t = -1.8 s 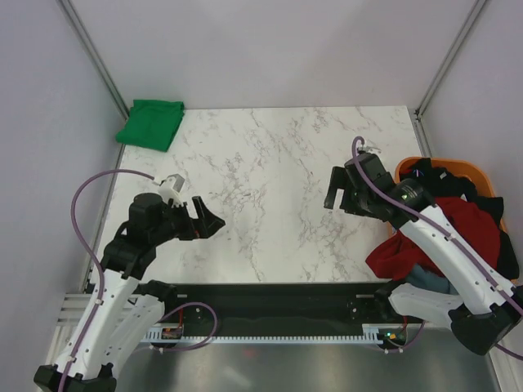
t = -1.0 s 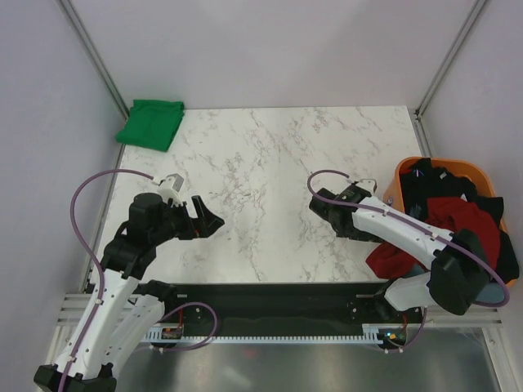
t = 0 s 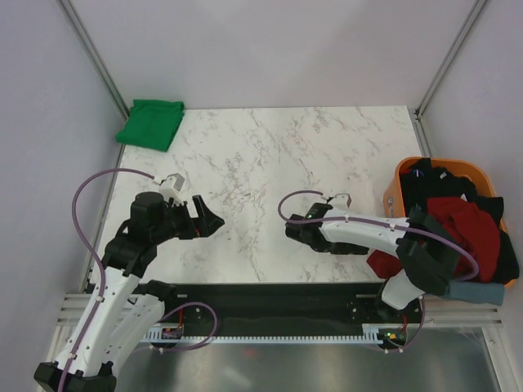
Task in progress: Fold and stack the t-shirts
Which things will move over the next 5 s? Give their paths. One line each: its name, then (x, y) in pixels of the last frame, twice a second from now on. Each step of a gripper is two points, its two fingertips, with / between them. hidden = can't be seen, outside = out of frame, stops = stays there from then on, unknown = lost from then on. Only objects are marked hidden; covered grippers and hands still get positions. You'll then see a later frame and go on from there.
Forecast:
red t-shirt: (437, 238) (437, 238) (437, 238) (437, 238) (433, 237) (389, 197) (328, 191) (322, 204) stops
robot's left gripper: (200, 222)/(223, 221) (200, 223)/(223, 221) (200, 223)/(223, 221) (202, 224)/(225, 222) (202, 224)/(225, 222) (200, 224)/(223, 221) (199, 223)/(222, 220) (202, 224)/(225, 220) (236, 233)/(260, 233) (255, 218)/(271, 217) (259, 213)/(259, 213)
robot's right gripper: (341, 246)/(369, 247) (338, 207)/(370, 216) (437, 181)/(464, 207) (454, 216)/(474, 237) (452, 221)/(452, 221) (418, 67)/(418, 67) (350, 129)/(362, 143) (302, 199)/(329, 201) (308, 200)/(335, 201) (314, 201)/(343, 203) (307, 200)/(335, 202)

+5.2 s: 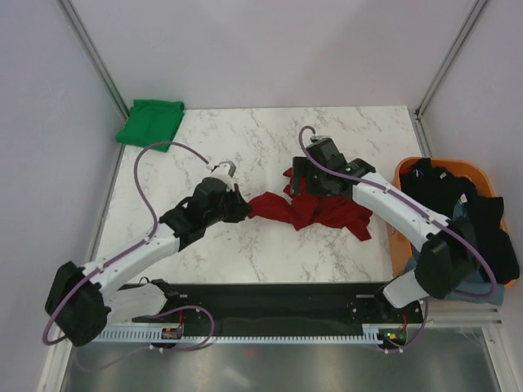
red t-shirt: (317, 205) (304, 211) (301, 213) (301, 213) (301, 213) (301, 212) (295, 207) (266, 207) (258, 220) (269, 240) (273, 230)
robot's left gripper: (251, 208)/(251, 208) (235, 239)/(235, 239) (232, 246)/(232, 246) (233, 246)/(233, 246) (233, 246)/(233, 246) (233, 246)/(233, 246) (226, 214)/(226, 214) (197, 214)/(197, 214) (153, 181)/(153, 181) (144, 186)/(144, 186) (170, 219)/(170, 219)
robot's right gripper: (293, 190)/(320, 191) (268, 177)/(292, 168) (274, 173)/(289, 165) (272, 183)/(288, 174) (278, 184)/(289, 177) (286, 179)/(286, 179) (285, 143)/(285, 143) (319, 170)/(319, 170) (355, 161)/(355, 161) (362, 193)/(362, 193) (349, 202)/(349, 202)

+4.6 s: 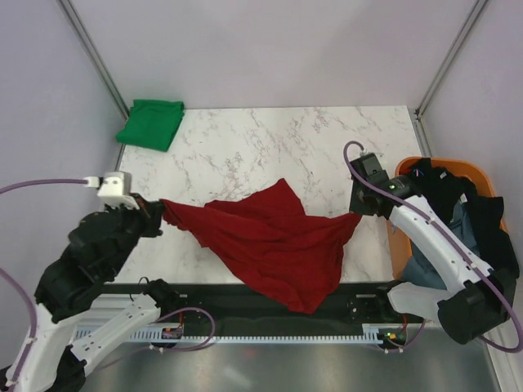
red t-shirt: (271, 241) (274, 228) (276, 215) (278, 206) (278, 206) (278, 206) (270, 205) (236, 199) (247, 213) (250, 228) (275, 231)
robot's left gripper: (163, 200)/(163, 200) (170, 218)/(170, 218) (176, 222)/(176, 222) (181, 222)/(181, 222) (181, 222)/(181, 222) (182, 222)/(182, 222) (182, 222)/(182, 222) (142, 181)/(142, 181) (60, 155)/(60, 155) (15, 109)/(15, 109) (217, 86)/(219, 87)
robot's right gripper: (358, 208)/(358, 208) (345, 184)/(345, 184) (334, 138)/(359, 140) (327, 222)/(346, 225) (323, 235)/(340, 237) (327, 237)/(334, 238) (331, 233)/(331, 233) (342, 162)/(342, 162) (413, 150)/(413, 150) (482, 125)/(482, 125) (352, 139)/(356, 140)

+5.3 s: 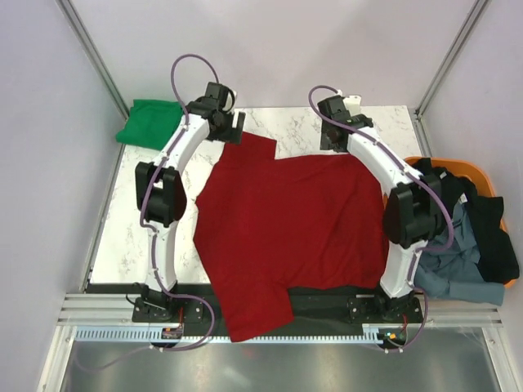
red t-shirt: (283, 225) (283, 225) (283, 224) (271, 204) (269, 200) (269, 199) (269, 199) (269, 199) (269, 197) (271, 192) (271, 191)
robot's left gripper: (214, 139)/(238, 143) (208, 178)/(232, 177) (224, 195)/(244, 190) (206, 172)/(223, 164) (191, 162)/(214, 152) (212, 252)/(234, 247) (224, 292)/(243, 291) (211, 294)/(228, 293) (223, 289)/(223, 289) (205, 255)/(205, 255) (187, 244)/(187, 244)
robot's right gripper: (336, 146)/(363, 149) (323, 176)/(351, 180) (313, 191)/(338, 192) (292, 162)/(315, 162) (287, 157)/(311, 156) (312, 218)/(340, 220) (324, 236)/(351, 242) (324, 241)/(351, 246) (322, 241)/(349, 247) (309, 230)/(336, 233) (338, 236)/(365, 246)

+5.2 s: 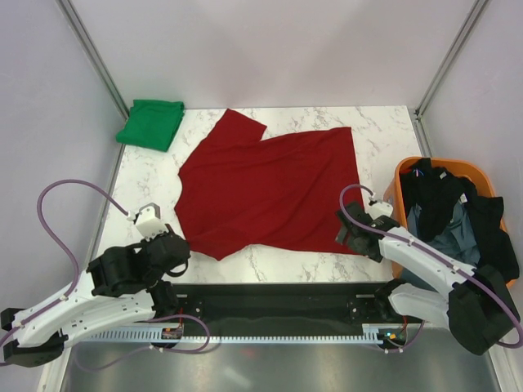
red t-shirt: (270, 192) (270, 192) (269, 193) (270, 186) (268, 174) (267, 171) (267, 171) (267, 171) (267, 170) (265, 165) (262, 175)
robot's left gripper: (187, 244)/(187, 244) (187, 243)/(187, 243) (199, 250)/(199, 250) (207, 213)/(207, 213) (204, 178)/(204, 178) (206, 155)/(206, 155) (189, 163)/(213, 159) (178, 229)/(199, 216) (180, 222)/(198, 209) (184, 193)/(184, 193) (169, 196)/(170, 195)
robot's right gripper: (346, 241)/(371, 253) (354, 249)/(365, 255) (356, 248)/(356, 248) (351, 217)/(351, 217) (358, 182)/(358, 182) (354, 173)/(354, 173) (345, 170)/(369, 180) (345, 208)/(368, 217) (350, 202)/(369, 210) (360, 195)/(360, 195) (353, 205)/(353, 205)

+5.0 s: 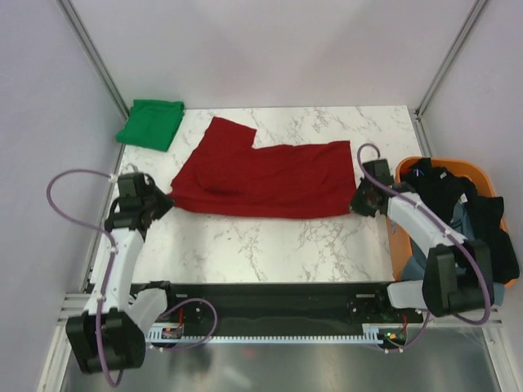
red t-shirt: (262, 176) (258, 189) stops
robot's left gripper: (170, 203)/(173, 200) (157, 214)/(173, 194) (180, 145)/(199, 135) (199, 125)/(218, 121) (215, 129)/(230, 126) (223, 135)/(223, 135) (221, 138)/(221, 138) (222, 138)/(222, 138) (221, 138)/(221, 138) (211, 128)/(211, 128) (201, 160)/(201, 160)
robot's right gripper: (351, 210)/(351, 210) (338, 203)/(360, 217) (316, 224)/(337, 231) (305, 230)/(325, 233) (303, 232)/(323, 235) (304, 227)/(325, 229) (317, 155)/(341, 162) (340, 141)/(358, 147) (347, 147)/(347, 147) (341, 150)/(341, 150) (347, 170)/(347, 170)

